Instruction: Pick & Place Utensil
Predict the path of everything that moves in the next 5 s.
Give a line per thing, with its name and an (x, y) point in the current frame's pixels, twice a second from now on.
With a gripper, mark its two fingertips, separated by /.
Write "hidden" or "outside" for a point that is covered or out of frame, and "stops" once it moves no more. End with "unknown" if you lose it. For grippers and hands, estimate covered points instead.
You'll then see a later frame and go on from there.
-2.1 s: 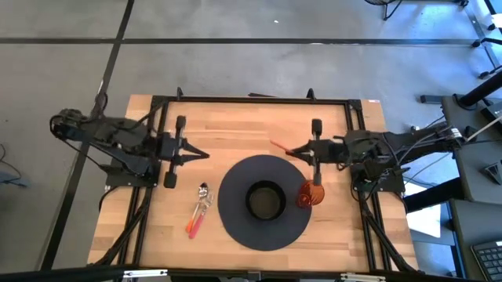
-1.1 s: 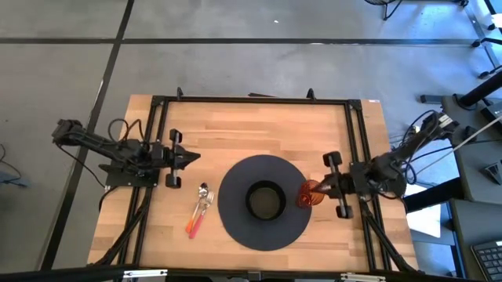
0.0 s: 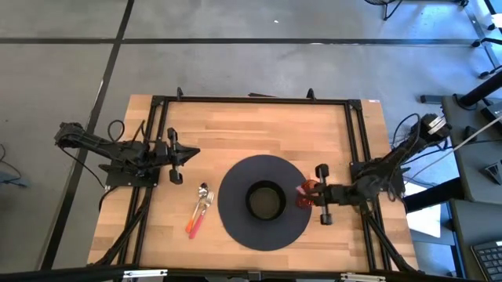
pink straw: (305, 194) (312, 186) (307, 186) (303, 183) (300, 183) (300, 188) (300, 192) stops
robot's right gripper: (298, 194)/(298, 194) (303, 186)/(303, 186) (301, 188)/(301, 188) (298, 188)/(298, 187) (296, 186)/(296, 186) (296, 189)/(296, 189) (296, 192)/(295, 185) (296, 190)/(296, 183) (313, 191)/(313, 183) (330, 186)/(330, 185) (327, 168)/(327, 168)

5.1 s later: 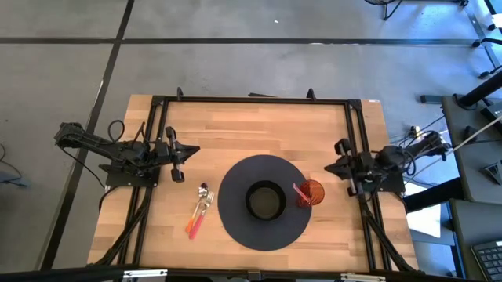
robot's left gripper: (200, 148)/(200, 148) (200, 145)/(200, 145) (200, 145)/(200, 145) (204, 152)/(204, 152) (204, 163)/(204, 163) (202, 199)/(202, 199) (195, 200)/(195, 200) (192, 201)/(195, 205) (198, 207)/(201, 213) (198, 205)/(201, 209) (193, 201)/(196, 206)
robot's right gripper: (325, 169)/(325, 168) (320, 174)/(320, 173) (320, 174)/(320, 173) (320, 168)/(320, 167) (328, 159)/(328, 158) stops

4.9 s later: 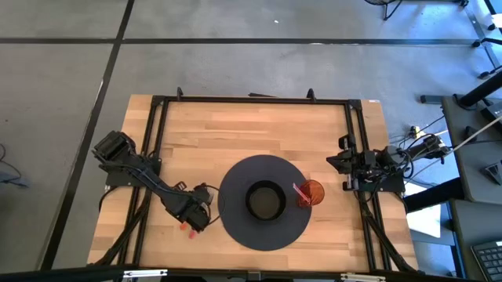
orange-handled spoon: (195, 207) (194, 207) (192, 204) (192, 202) (192, 198) (196, 196) (213, 185) (229, 177) (240, 174) (245, 175) (247, 174)
robot's left gripper: (193, 201)/(196, 206) (194, 199)/(196, 203) (197, 201)/(197, 201) (197, 197)/(197, 198) (196, 195)/(196, 195) (196, 195)/(196, 195) (212, 180)/(212, 180) (233, 174)/(233, 174) (242, 176)/(242, 176) (246, 176)/(246, 176) (248, 176)/(248, 176)

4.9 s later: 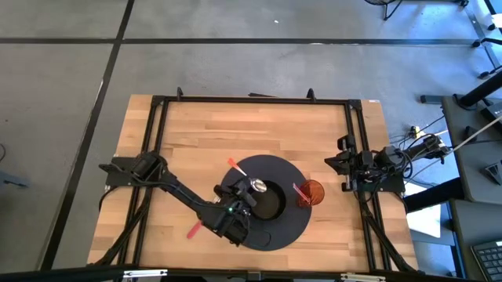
orange-handled spoon: (247, 175) (249, 172) (248, 172) (247, 178) (247, 181) (247, 180) (249, 179) (252, 180) (252, 184) (257, 187) (269, 189)
robot's left gripper: (248, 176)/(248, 176) (250, 174)/(250, 174) (250, 174)/(250, 174) (247, 185)/(247, 185) (247, 181)/(247, 181) (247, 181)/(247, 181) (250, 179)/(250, 179) (253, 181)/(253, 181) (252, 186)/(252, 186) (253, 186)/(251, 185) (250, 192)/(248, 192)

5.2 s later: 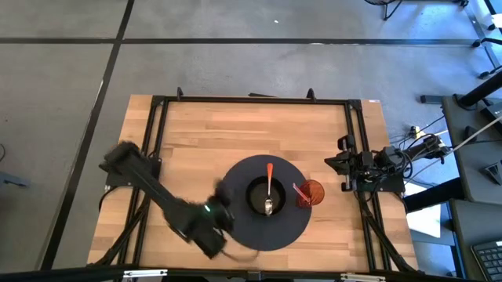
robot's left gripper: (239, 189)/(238, 191) (207, 186)/(207, 189) (205, 189)/(205, 189) (207, 212)/(207, 213) (210, 212)/(212, 217) (206, 213)/(213, 222) (201, 213)/(208, 222) (200, 215)/(207, 224) (198, 214)/(204, 221) (200, 215)/(201, 216) (205, 203)/(206, 204)

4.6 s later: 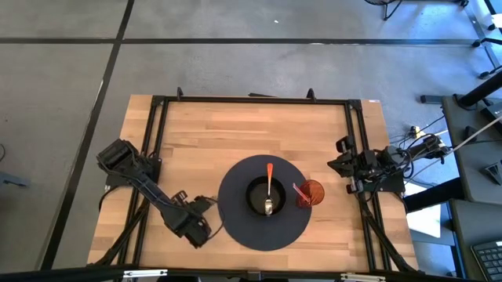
pink-handled fork: hidden hidden (243, 193) (250, 193) (252, 193) (254, 193) stops
robot's left gripper: (198, 213)/(199, 214) (211, 200)/(212, 201) (240, 191)/(241, 192) (251, 193)/(251, 194) (249, 193)/(249, 195) (249, 194)/(249, 195) (253, 191)/(253, 197) (246, 191)/(246, 194) (205, 167)/(205, 167) (211, 163)/(211, 163) (199, 159)/(199, 159)

